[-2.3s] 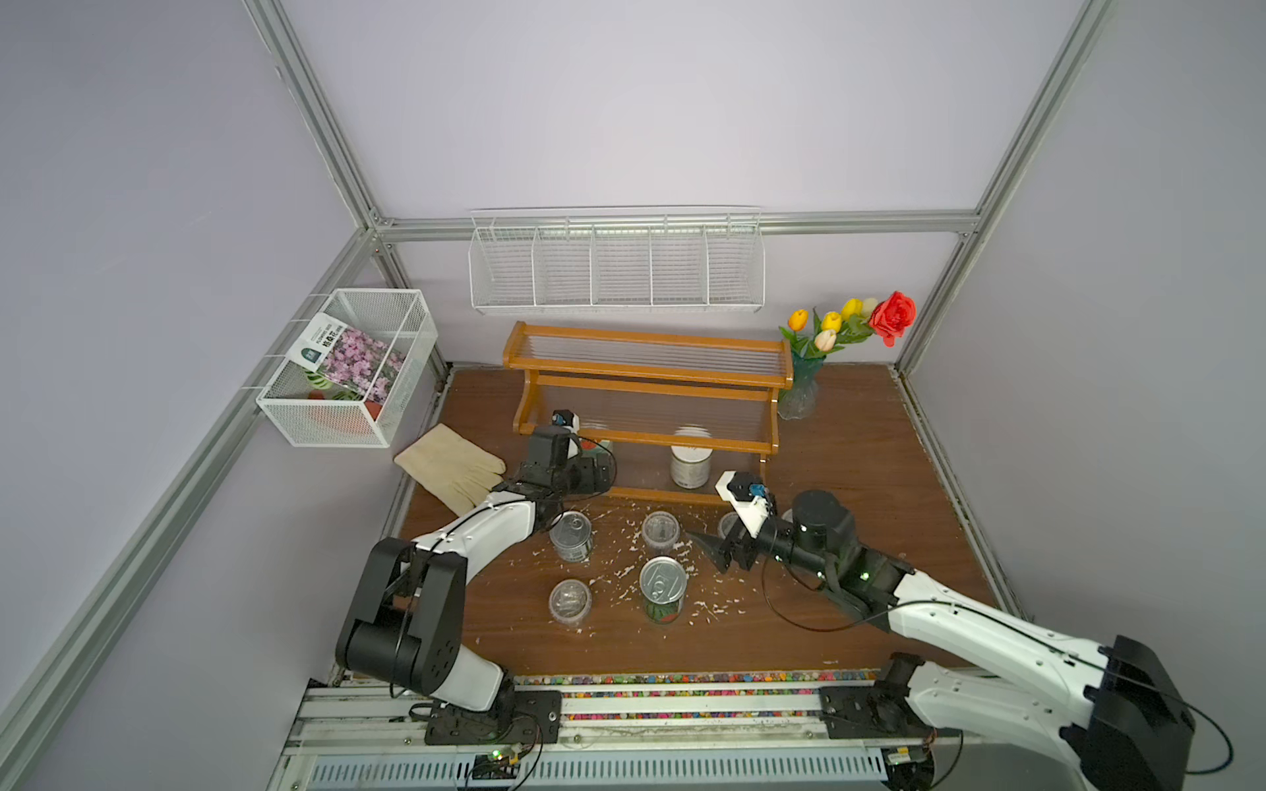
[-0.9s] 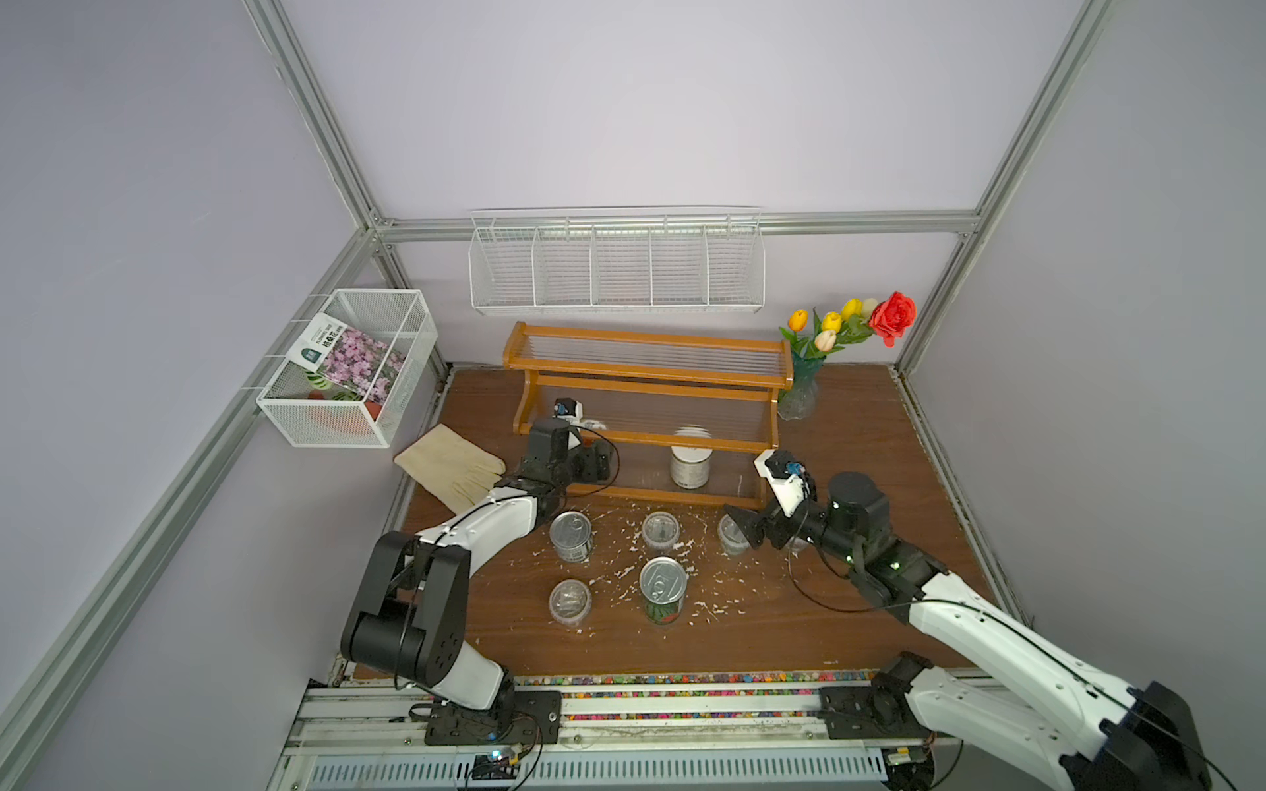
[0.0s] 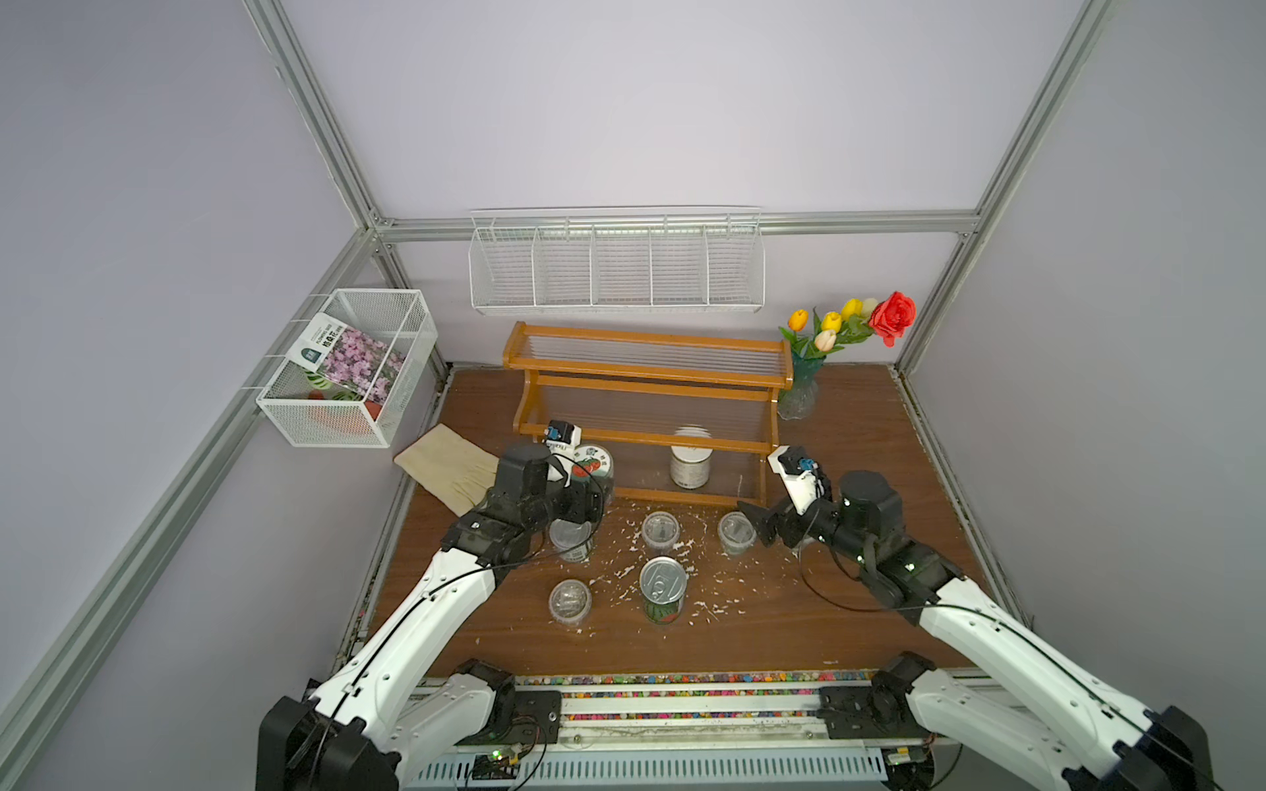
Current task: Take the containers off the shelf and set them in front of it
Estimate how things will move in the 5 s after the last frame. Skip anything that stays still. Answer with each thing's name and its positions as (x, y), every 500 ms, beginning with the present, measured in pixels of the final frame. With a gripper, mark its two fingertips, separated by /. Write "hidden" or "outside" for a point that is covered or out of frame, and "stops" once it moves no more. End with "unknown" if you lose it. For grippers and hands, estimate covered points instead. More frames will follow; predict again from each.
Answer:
jar with red and green printed lid: (591, 475) (640, 488) (710, 532) (755, 568) (753, 583) (749, 593) stops
robot's left gripper: (569, 474)/(610, 482) (620, 478)/(659, 500) (687, 518)/(720, 552) (738, 556)/(764, 597) (737, 576)/(760, 617) (733, 572)/(760, 620) (727, 538)/(758, 584) (664, 469)/(709, 486) (664, 455)/(709, 463) stops
robot's right gripper: (736, 500)/(774, 467) (755, 499)/(795, 470) (788, 511)/(833, 484) (804, 512)/(853, 492) (805, 512)/(855, 493) (806, 511)/(855, 493) (806, 509)/(854, 491) (792, 512)/(835, 493) stops

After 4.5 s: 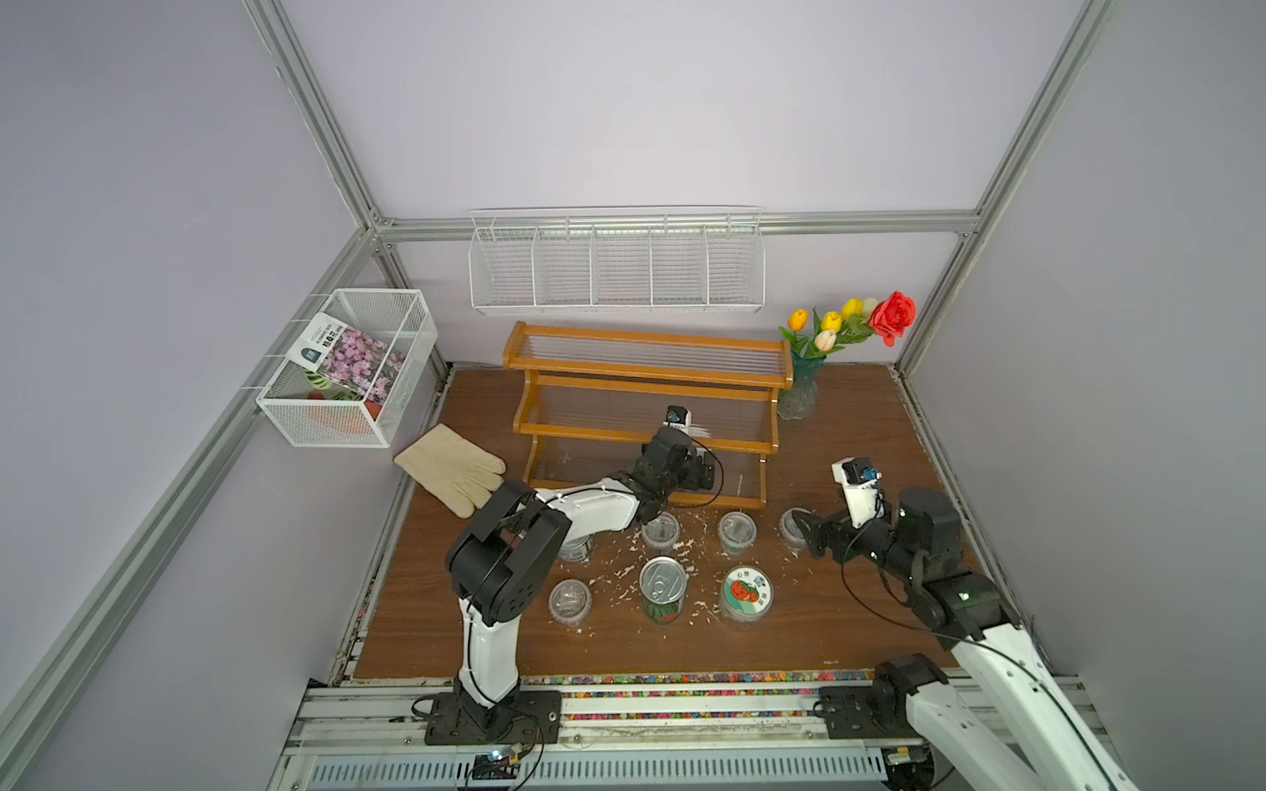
white canister: (690, 457) (690, 461) (692, 473) (704, 483) (772, 542) (809, 570) (817, 591) stops
robot's left gripper: (670, 449)/(714, 457) (672, 454)/(711, 464) (675, 464)/(712, 481) (686, 466)/(719, 494) (763, 516)/(779, 564) (805, 542)/(812, 592) (814, 568)/(819, 616) (811, 566)/(819, 620) (799, 531)/(816, 593) (585, 473)/(634, 485) (461, 511)/(509, 489)
robot's right gripper: (791, 511)/(834, 492) (791, 511)/(834, 492) (791, 512)/(834, 493) (793, 515)/(835, 494) (808, 514)/(853, 501) (845, 494)/(894, 502) (843, 495)/(890, 508) (841, 511)/(890, 524) (831, 532)/(876, 549) (831, 527)/(877, 544) (845, 491)/(895, 505)

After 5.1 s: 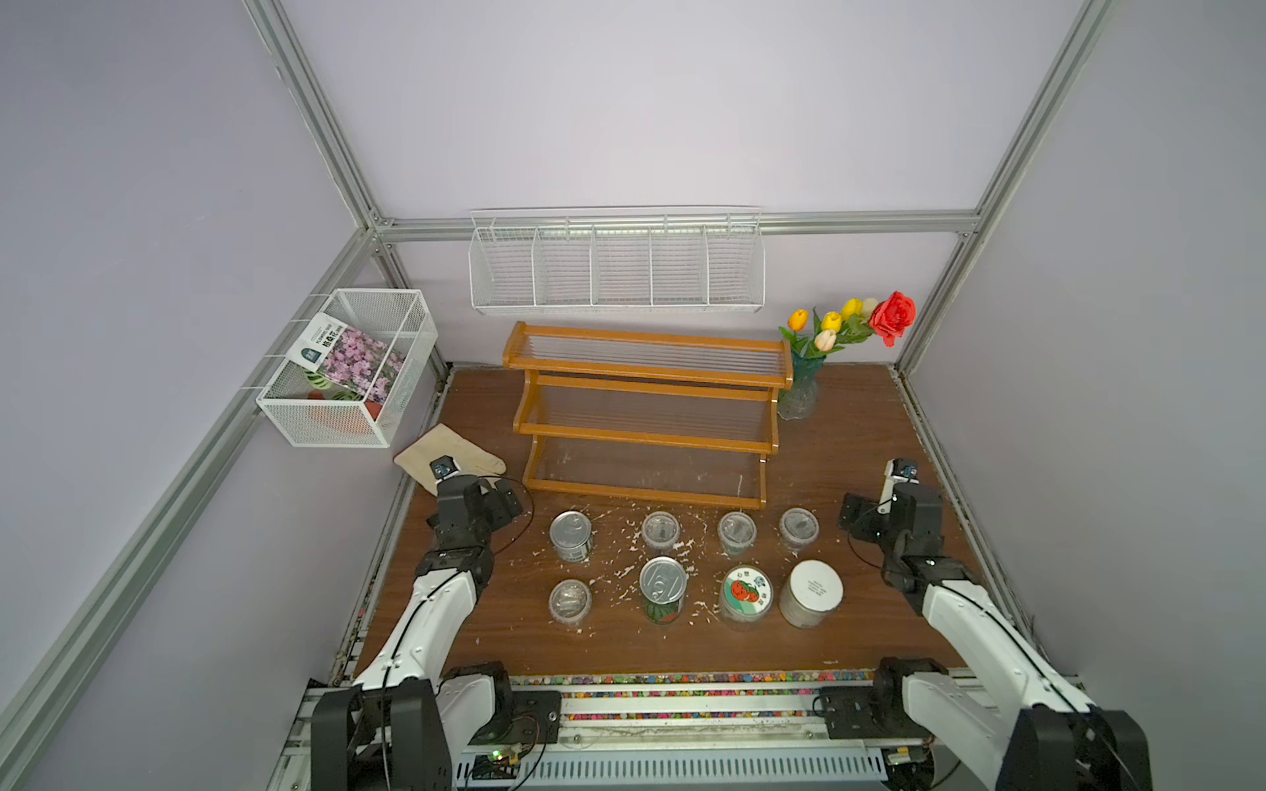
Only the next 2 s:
robot's left gripper: (455, 511)/(503, 487) (453, 495)/(501, 476) (463, 477)/(512, 464) (473, 468)/(520, 458) (474, 468)/(522, 459)
robot's right gripper: (844, 493)/(894, 507) (838, 477)/(886, 487) (836, 465)/(883, 475) (826, 465)/(872, 471) (823, 465)/(868, 468)

